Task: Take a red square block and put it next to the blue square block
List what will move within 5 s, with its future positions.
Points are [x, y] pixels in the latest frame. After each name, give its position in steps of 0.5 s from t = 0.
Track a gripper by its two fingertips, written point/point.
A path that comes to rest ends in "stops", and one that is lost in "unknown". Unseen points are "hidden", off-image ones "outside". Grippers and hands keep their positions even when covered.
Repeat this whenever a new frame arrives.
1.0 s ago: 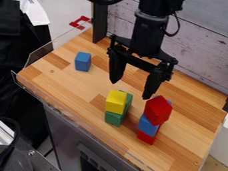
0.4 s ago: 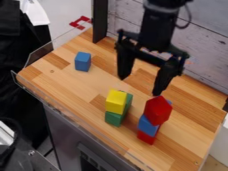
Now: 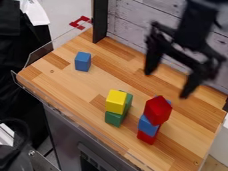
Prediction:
red cube: [158, 110] [158, 110] [158, 110] [148, 88] [138, 65] [112, 48] [98, 62] [94, 72] [98, 73] [101, 71] [103, 66]
black robot gripper: [147, 74]/[183, 97] [144, 94]/[175, 117] [136, 95]/[166, 117] [129, 77]/[157, 95] [122, 60]/[148, 73] [99, 46]/[123, 55] [86, 63]/[107, 68] [83, 73]/[103, 77] [87, 74]/[106, 77] [90, 72]/[108, 75] [94, 67]/[112, 70]

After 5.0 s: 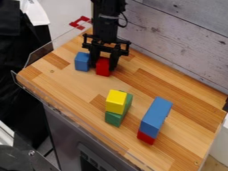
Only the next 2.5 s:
black robot gripper: [94, 67]/[112, 70] [94, 68]/[116, 73] [98, 54]/[129, 62] [102, 58]/[137, 69] [105, 75]/[142, 89] [108, 89]/[145, 104]

